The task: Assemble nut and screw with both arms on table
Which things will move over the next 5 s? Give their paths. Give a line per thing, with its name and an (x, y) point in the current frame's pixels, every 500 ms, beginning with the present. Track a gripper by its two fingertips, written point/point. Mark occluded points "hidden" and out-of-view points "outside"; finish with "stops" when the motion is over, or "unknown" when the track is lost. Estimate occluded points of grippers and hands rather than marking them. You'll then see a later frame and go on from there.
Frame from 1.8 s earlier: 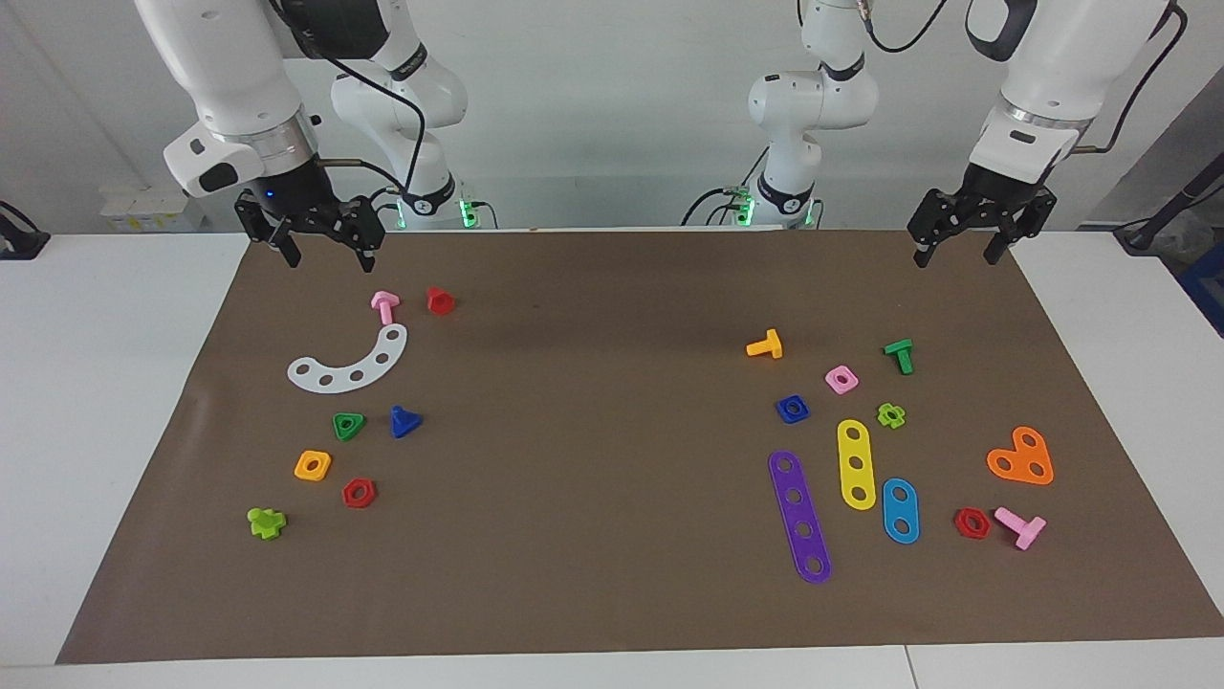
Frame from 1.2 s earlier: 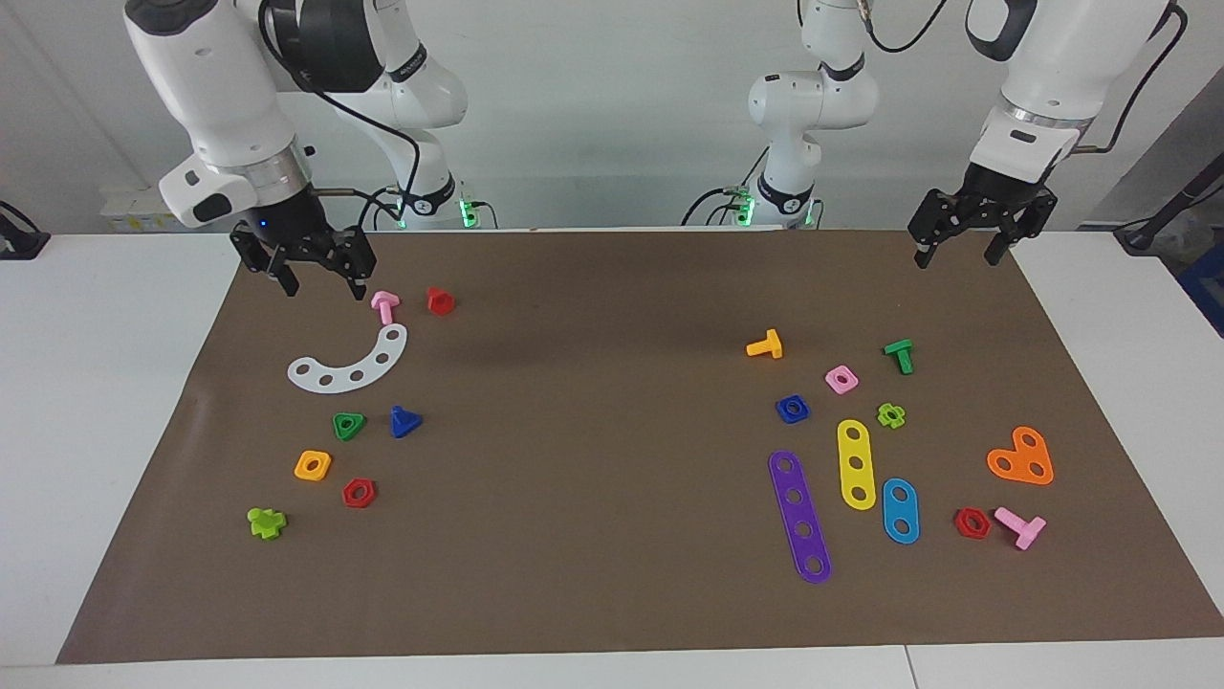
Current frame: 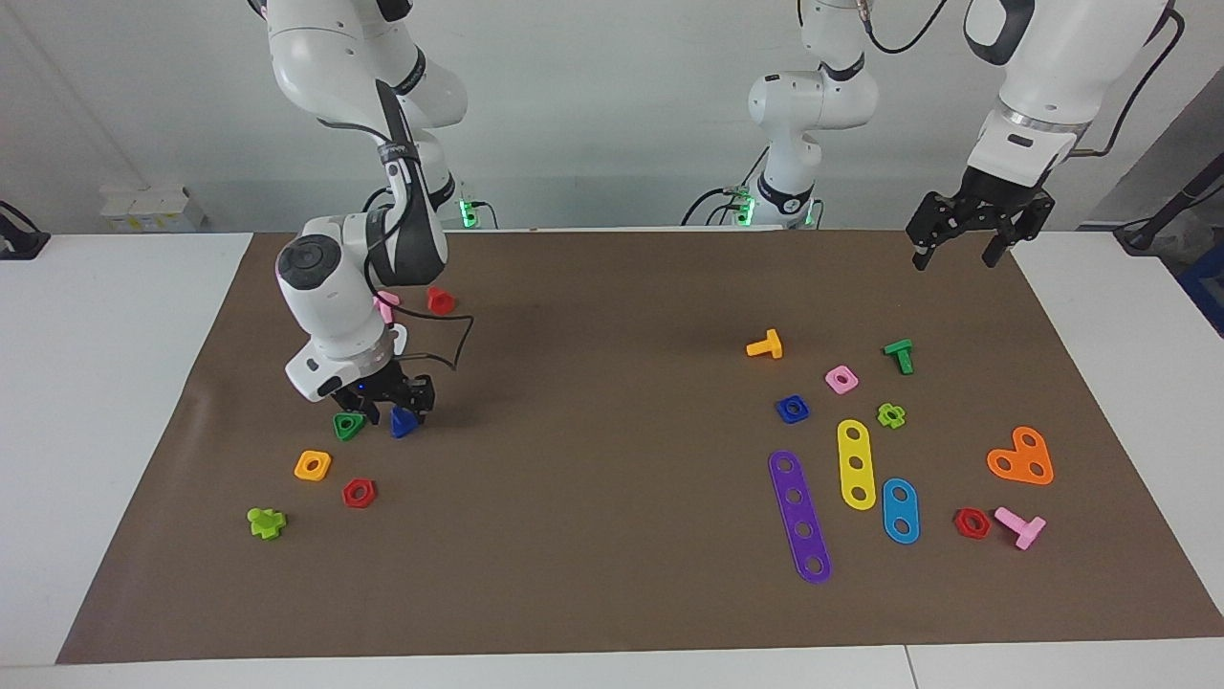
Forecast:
blue triangular-head screw: (405, 421) (405, 421) (404, 421) (405, 421) (421, 421) (489, 415) (559, 404) (597, 402) stops
robot's left gripper: (924, 263)/(989, 259) (924, 263)/(989, 259) (924, 263)/(989, 259) (924, 263)/(989, 260) (924, 263)/(989, 260) (924, 263)/(989, 260) (923, 266)/(988, 262) (867, 310)/(929, 311) (815, 390)/(866, 390) (778, 423)/(821, 420) (781, 421)/(814, 418)
robot's right gripper: (376, 419)/(419, 419) (384, 420)/(422, 419) (388, 421)/(418, 421) (391, 422)/(414, 421) (398, 424)/(409, 424) (479, 415)/(490, 416) (561, 397)/(572, 398) (594, 402)/(604, 404) (595, 396)/(605, 398) (552, 381)/(601, 391) (445, 370)/(503, 383)

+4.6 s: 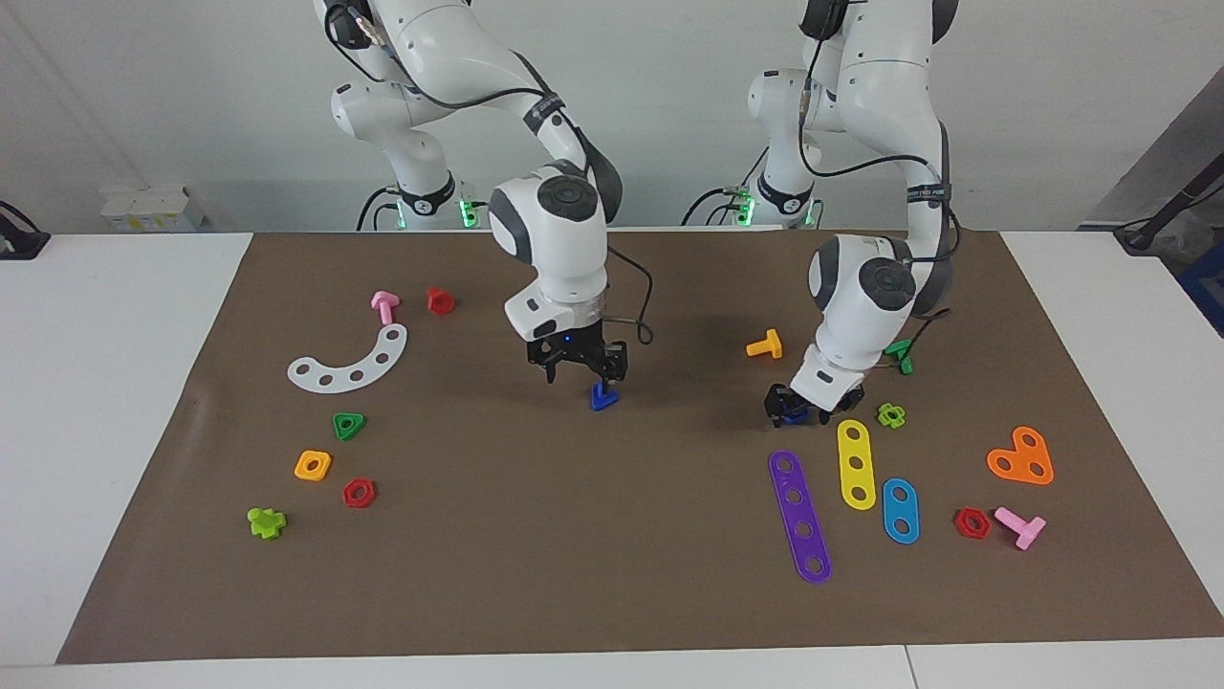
blue square nut: (792, 408) (792, 408) (787, 406) (755, 413) (610, 384) (602, 373) (595, 365) (599, 371) (602, 371) (606, 383) (606, 388)
robot's left gripper: (779, 423)/(821, 420) (780, 420)/(813, 417) (780, 417)/(805, 416) (671, 410)/(698, 407) (592, 392)/(618, 389) (587, 379)/(613, 375) (583, 374)/(609, 371) (586, 380)/(611, 376) (590, 376)/(616, 371) (599, 394)/(625, 388) (595, 392)/(621, 386)
robot's right gripper: (540, 378)/(593, 389) (429, 367)/(487, 379) (327, 309)/(393, 318) (278, 267)/(348, 275) stops

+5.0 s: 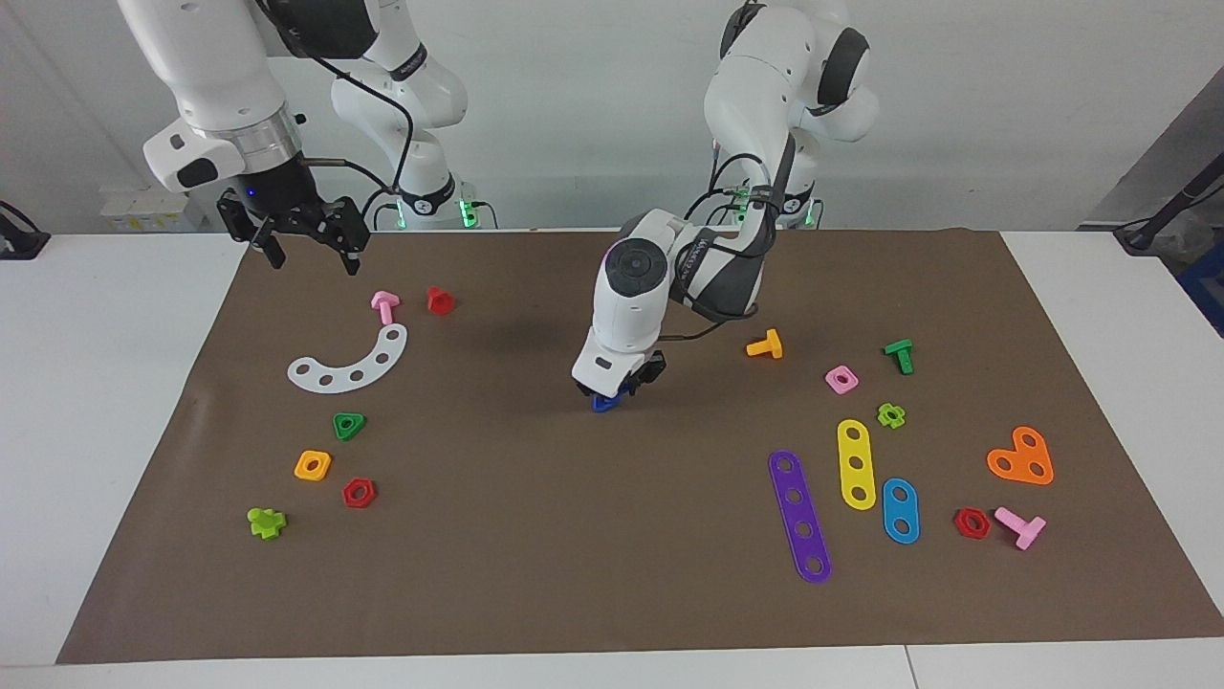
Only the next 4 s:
robot's left gripper: (594, 391)/(620, 385) (591, 391)/(617, 385) (590, 394)/(615, 389) (590, 393)/(614, 388) (590, 393)/(615, 388) (580, 393)/(629, 384) (689, 418)/(743, 405) (899, 382)/(956, 372) (926, 303)/(991, 296)

